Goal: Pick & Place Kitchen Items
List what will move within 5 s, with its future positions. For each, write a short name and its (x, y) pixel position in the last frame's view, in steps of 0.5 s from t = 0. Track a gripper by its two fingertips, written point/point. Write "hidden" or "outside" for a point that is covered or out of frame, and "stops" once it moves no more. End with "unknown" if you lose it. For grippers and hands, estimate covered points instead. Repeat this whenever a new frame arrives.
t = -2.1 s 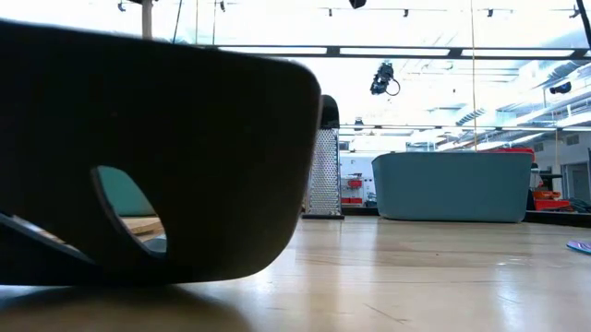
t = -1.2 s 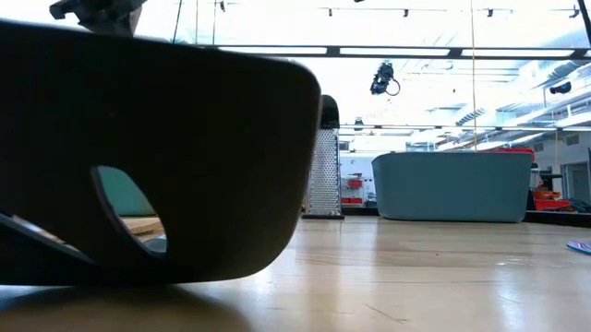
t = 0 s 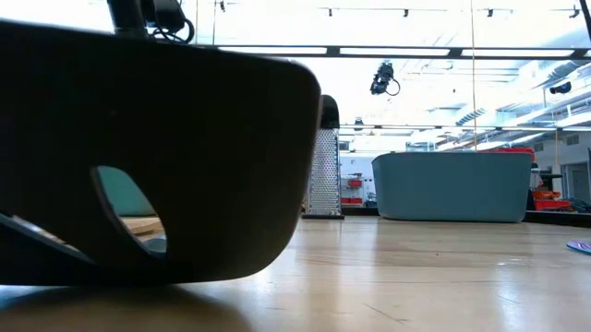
left gripper: (120, 166)/(162, 164) (124, 170)/(166, 168) (125, 171)/(166, 169) (125, 162)/(166, 160) (122, 145)/(166, 144) (120, 143)/(166, 143) (126, 160)/(169, 160) (136, 183)/(174, 183) (152, 206)/(182, 203) (164, 221)/(188, 217) (170, 225)/(189, 220)

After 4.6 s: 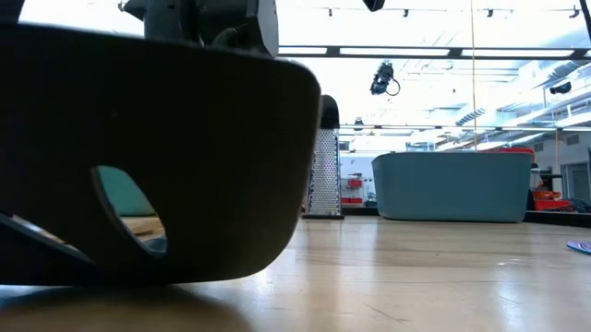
black slotted spatula: (148, 157) (133, 161) (118, 165) (101, 159) (97, 155) stops
wooden spoon: (205, 223) (204, 223) (202, 223) (201, 223) (204, 188) (212, 122) (187, 44) (163, 9) (152, 6) (145, 12) (143, 29)
left gripper: (166, 224)/(189, 219) (172, 225)/(188, 220) (177, 226)/(187, 221) (180, 227)/(187, 221) (187, 191)/(195, 187) (197, 125)/(206, 122) (188, 49)/(196, 45) (174, 16)/(181, 11) (155, 13)/(162, 6) (140, 20)/(149, 14) (134, 38)/(143, 31)

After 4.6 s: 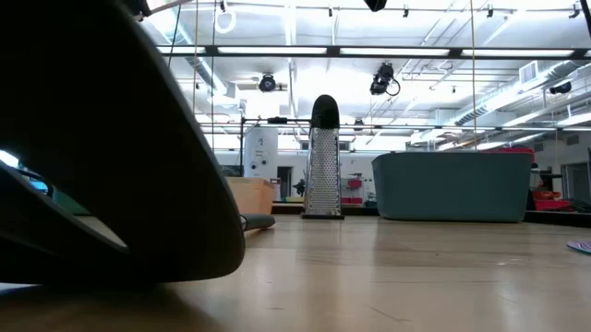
wooden spoon: (144, 14) (142, 33) (140, 51) (139, 70) hidden hidden hidden hidden hidden hidden hidden
left gripper: (138, 22)/(147, 16) (133, 42)/(143, 35) (129, 61)/(138, 54) (125, 80)/(134, 74) (112, 105)/(121, 99) (99, 129)/(109, 124) (91, 134)/(112, 128) (85, 114)/(113, 108) (76, 104)/(105, 98) (63, 108)/(94, 103) (46, 120)/(78, 115)

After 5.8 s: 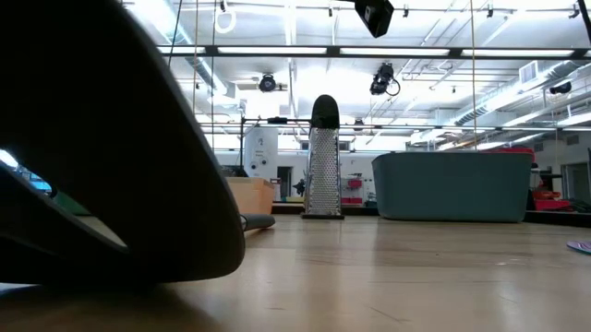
black slotted spatula: (97, 155) (98, 155) (98, 155) (99, 155) (99, 155) (99, 155) (106, 155) (138, 158) (148, 162) (144, 156) (150, 165)

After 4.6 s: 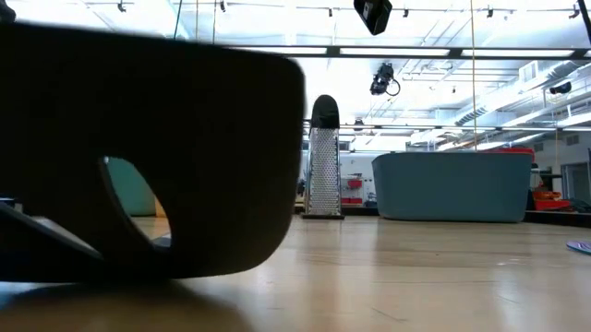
black slotted spatula: (143, 155) (152, 167) (158, 175) stops
shiny metal utensil: hidden hidden hidden (71, 15) (58, 11) (80, 5) (114, 2) (146, 3) (168, 5) (184, 6) (204, 13)
left gripper: outside outside outside (61, 60)/(92, 24) (89, 38)/(130, 11) outside outside outside outside outside outside

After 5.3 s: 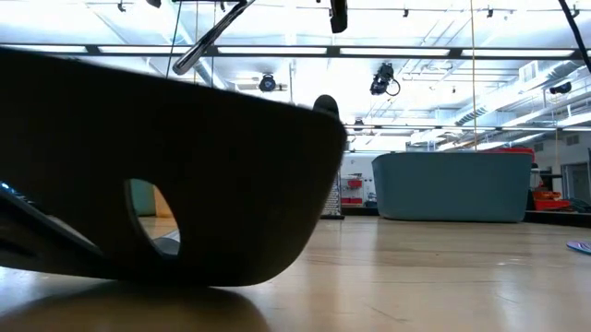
shiny metal utensil: (224, 24) (227, 25) (250, 32) (321, 41) (391, 54) (441, 79) (483, 104) (493, 110) (496, 112) hidden hidden
right gripper: outside outside outside outside (404, 18)/(408, 20) (434, 47)/(438, 49) (467, 74)/(472, 75) (474, 81)/(480, 81) (476, 82)/(481, 83) (471, 86)/(477, 87) (466, 90)/(473, 91)

